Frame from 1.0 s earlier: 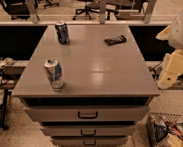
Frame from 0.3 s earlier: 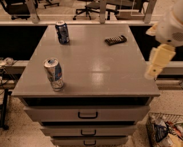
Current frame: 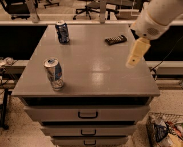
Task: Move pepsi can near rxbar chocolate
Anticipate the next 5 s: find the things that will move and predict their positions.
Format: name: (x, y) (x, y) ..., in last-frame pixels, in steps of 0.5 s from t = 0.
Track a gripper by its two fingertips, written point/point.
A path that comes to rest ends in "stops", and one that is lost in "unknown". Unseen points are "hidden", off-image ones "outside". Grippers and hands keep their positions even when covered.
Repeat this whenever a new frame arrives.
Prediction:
blue pepsi can: (62, 32) (62, 32) (62, 32) (62, 32) (62, 32) (62, 32) (62, 32) (63, 32) (63, 32) (69, 29) (80, 22)
robot gripper with yellow fingers: (129, 66)/(131, 28) (117, 61)/(120, 24) (108, 57)/(114, 23) (96, 51)/(106, 20) (81, 44)/(92, 19) (69, 40)/(81, 20) (62, 39)/(73, 22) (58, 37)/(66, 24) (59, 33)/(63, 27) (64, 30)/(69, 24) (75, 24)/(80, 18)

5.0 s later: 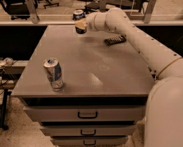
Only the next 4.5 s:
blue pepsi can: (80, 22) (94, 18) (101, 19) (104, 22) (108, 25) (107, 27) (106, 28) stops
robot gripper with yellow fingers: (75, 24)/(80, 18) (89, 21)/(95, 15) (96, 21)/(102, 15) (99, 24)/(106, 18) (103, 26)/(109, 20) (102, 29)/(108, 22) (101, 32)/(108, 24) (100, 35)/(117, 21) (105, 38)/(128, 19) (122, 43)/(145, 18)

